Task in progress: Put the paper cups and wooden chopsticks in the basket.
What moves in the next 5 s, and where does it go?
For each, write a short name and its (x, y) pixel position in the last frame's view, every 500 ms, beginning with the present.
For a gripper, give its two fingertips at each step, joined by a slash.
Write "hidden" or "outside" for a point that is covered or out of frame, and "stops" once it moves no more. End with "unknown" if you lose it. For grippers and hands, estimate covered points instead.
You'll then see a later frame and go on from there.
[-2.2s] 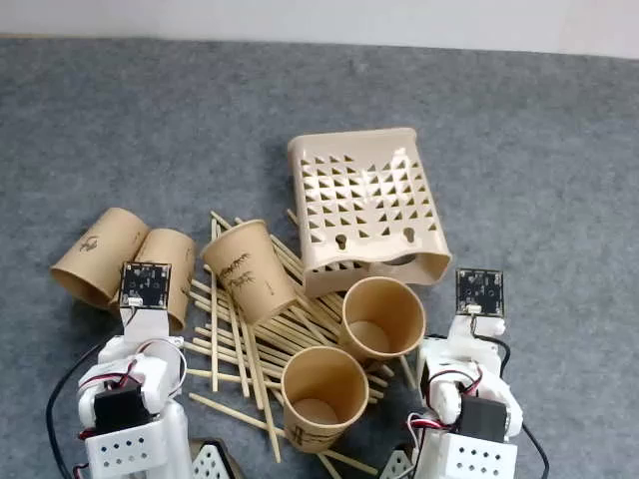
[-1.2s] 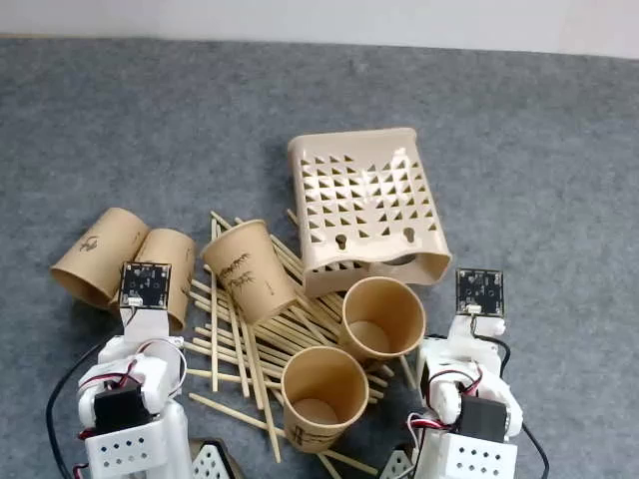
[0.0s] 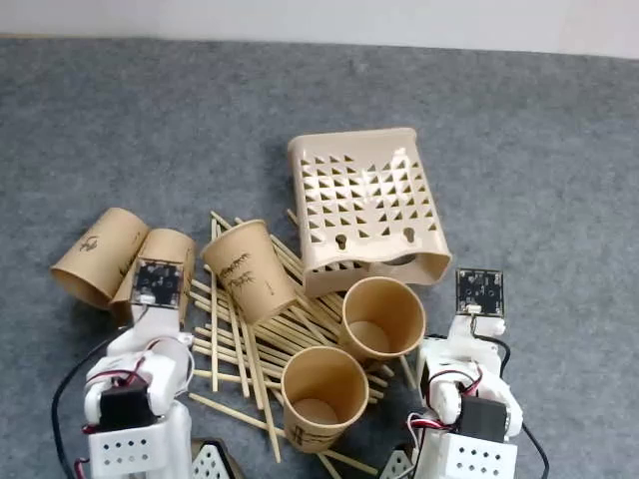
beige plastic basket: (366, 212) (366, 212) (366, 212) (367, 212) (367, 212) (368, 213) (369, 222) (371, 230) (383, 232) (413, 222) (442, 212)
brown paper cup: (381, 322) (381, 322) (381, 322) (379, 323) (377, 324) (378, 326) (389, 337) (401, 347) (406, 351) (402, 346) (398, 341)
right gripper: (442, 337)/(450, 338) (443, 322)/(456, 323) (443, 307)/(460, 307) (437, 292)/(456, 291) (430, 276)/(452, 275) (427, 262)/(450, 261) (435, 253)/(454, 253) (443, 244)/(457, 244) (459, 231)/(470, 233) (486, 213)/(496, 215) (512, 195)/(522, 198)

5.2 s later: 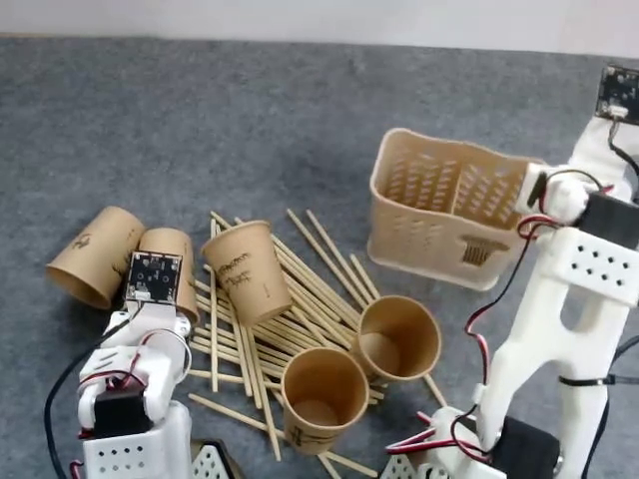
beige plastic basket: (454, 208) (447, 196) (437, 193) (425, 194) (414, 194) (410, 187) (413, 184) (411, 197) (408, 205) (408, 206) (406, 191)
right gripper: (523, 188)/(532, 191) (512, 171)/(521, 174) (499, 168)/(508, 171) (487, 172)/(496, 174) (476, 173)/(486, 175) (476, 168)/(488, 170) (478, 164)/(494, 166) (468, 181)/(491, 183) (469, 193)/(494, 196) (472, 201)/(492, 204) (473, 181)/(486, 183)

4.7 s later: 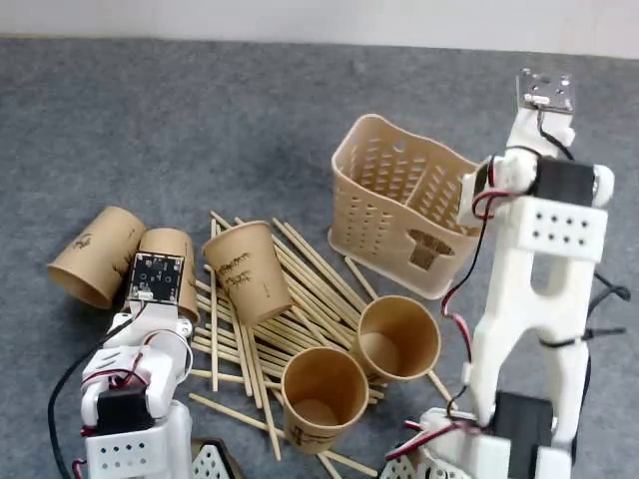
beige plastic basket: (407, 206) (404, 182) stops
brown paper cup: (396, 339) (396, 339) (396, 339) (396, 339) (396, 339) (396, 339) (394, 339) (377, 329) (377, 298) (404, 241) (437, 180)
right gripper: (471, 206)/(488, 209) (474, 165)/(485, 167) (478, 165)/(496, 167) (477, 180)/(502, 183) (458, 222)/(487, 221) (428, 274)/(457, 271) (407, 324)/(435, 318) (407, 316)/(421, 313) (410, 288)/(421, 286) (442, 237)/(456, 237) (481, 183)/(499, 184)

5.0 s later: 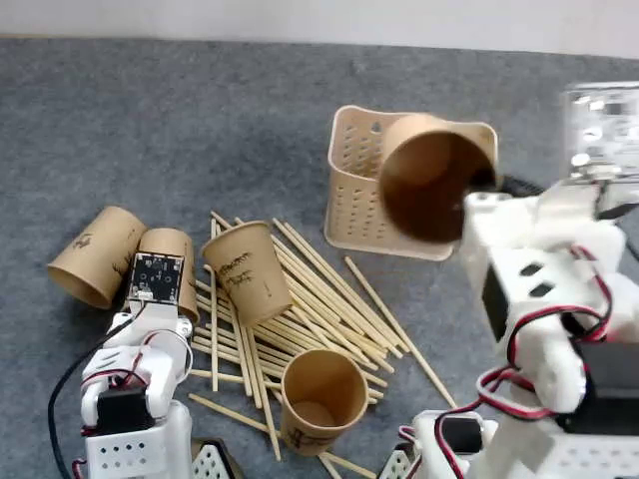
brown paper cup: (437, 180) (455, 170) (463, 164) (465, 163) (464, 157) (461, 148) (449, 164) stops
right gripper: (481, 183)/(499, 184) (490, 175)/(506, 177) (494, 165)/(508, 166) (493, 151)/(506, 151) (490, 139)/(502, 139) (484, 129)/(495, 130) (473, 157)/(497, 160) (444, 192)/(474, 191) (380, 275)/(409, 263) (341, 350)/(366, 334) (338, 379)/(360, 361)

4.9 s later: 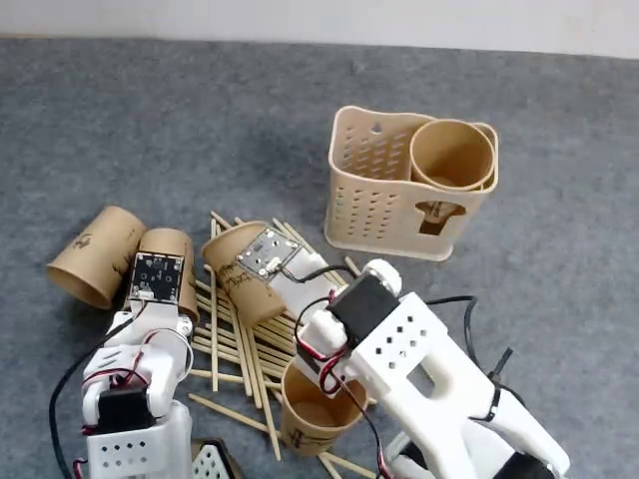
brown paper cup: (323, 400) (322, 401) (316, 372) (309, 348) (303, 328) (292, 297) (309, 234) (414, 159) (462, 141) (454, 152) (455, 160)
right gripper: (336, 379)/(361, 359) (344, 380)/(356, 368) (344, 351)/(353, 344) (339, 328)/(348, 321) (334, 307)/(343, 300) (325, 274)/(336, 268) (351, 220)/(366, 214) (456, 166)/(475, 164) (504, 152)/(521, 151) (490, 155)/(503, 157) (490, 159)/(503, 161)

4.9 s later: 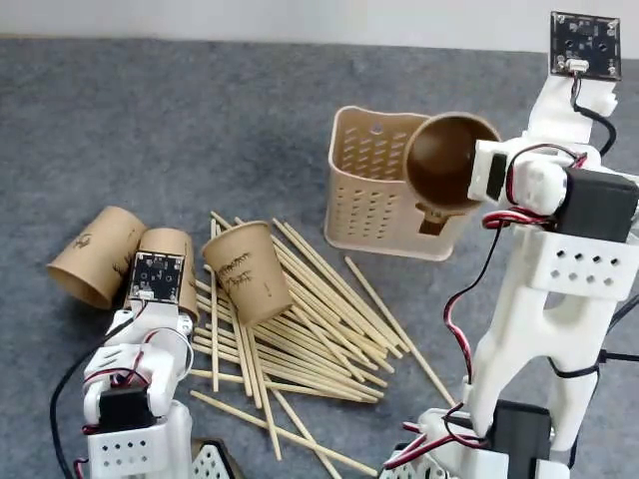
brown paper cup: (453, 163) (460, 149) (455, 154) stops
brown paper cup: (248, 272) (248, 272) (248, 272) (248, 272) (248, 272) (248, 272) (248, 272) (248, 272) (248, 272) (254, 271) (268, 281)
brown paper cup: (163, 280) (163, 280) (163, 280) (163, 280) (160, 279) (159, 280) (160, 281) (161, 281) (161, 281) (174, 280) (190, 294)
left gripper: (164, 315)/(156, 315) (164, 315)/(156, 315) (164, 315)/(156, 315) (164, 315)/(156, 315) (156, 305)/(132, 309) (142, 287)/(106, 297) (137, 294)/(99, 295) (138, 318)/(106, 299) (143, 325)/(117, 299) (161, 320)/(140, 299) (173, 319)/(160, 306)
right gripper: (489, 163)/(502, 165) (493, 146)/(505, 149) (483, 146)/(504, 149) (443, 164)/(470, 164) (386, 211)/(414, 205) (372, 259)/(398, 250) (406, 285)/(430, 280) (450, 311)/(470, 311) (472, 328)/(485, 331) stops

